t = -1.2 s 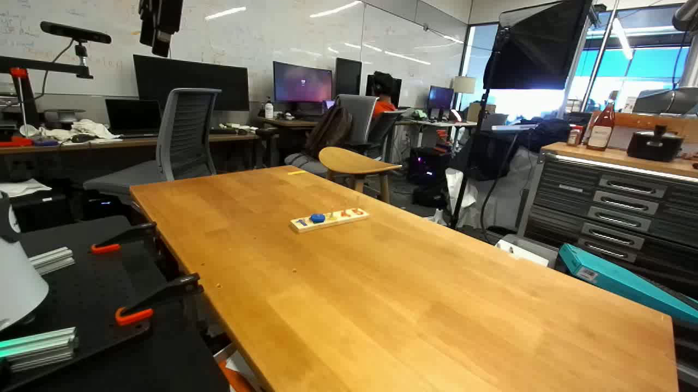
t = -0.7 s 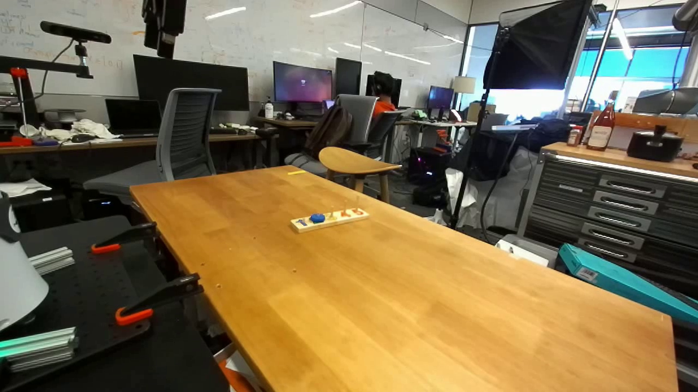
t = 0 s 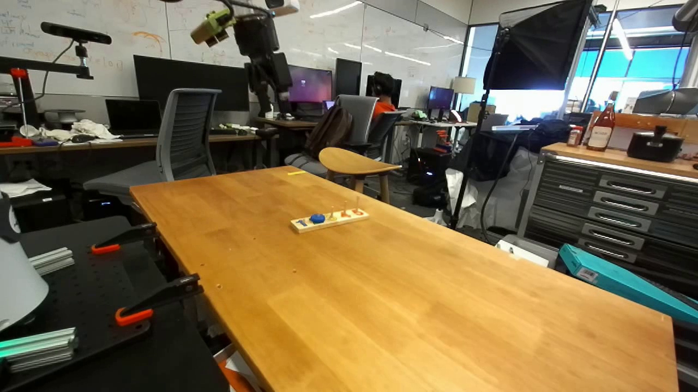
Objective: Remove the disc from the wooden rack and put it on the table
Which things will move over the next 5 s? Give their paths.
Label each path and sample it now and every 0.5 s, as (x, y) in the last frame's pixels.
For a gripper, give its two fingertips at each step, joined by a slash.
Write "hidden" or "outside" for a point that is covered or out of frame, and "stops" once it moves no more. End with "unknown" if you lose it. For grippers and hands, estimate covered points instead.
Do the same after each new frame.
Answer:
gripper: (286, 112)/(268, 112) (303, 141)/(285, 140) (295, 169)/(278, 165) (308, 191)/(294, 184) (325, 204)/(313, 196) (327, 218)/(316, 209) (324, 221)/(315, 212) stops

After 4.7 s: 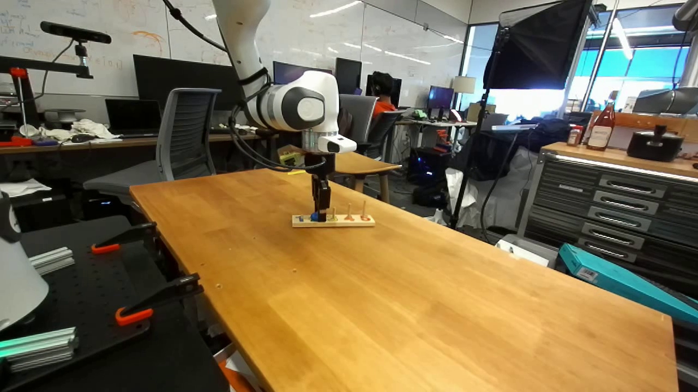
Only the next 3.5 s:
blue disc: (317, 217) (317, 217) (317, 217) (318, 214) (319, 203) (324, 201) (344, 238) (358, 262)
gripper: (322, 221)/(319, 215) (321, 222)/(315, 210) (320, 221)/(314, 210) (320, 220)/(317, 214) (319, 216)/(316, 210) (326, 196)/(322, 191) (355, 227)/(351, 220) (359, 227)/(349, 214)

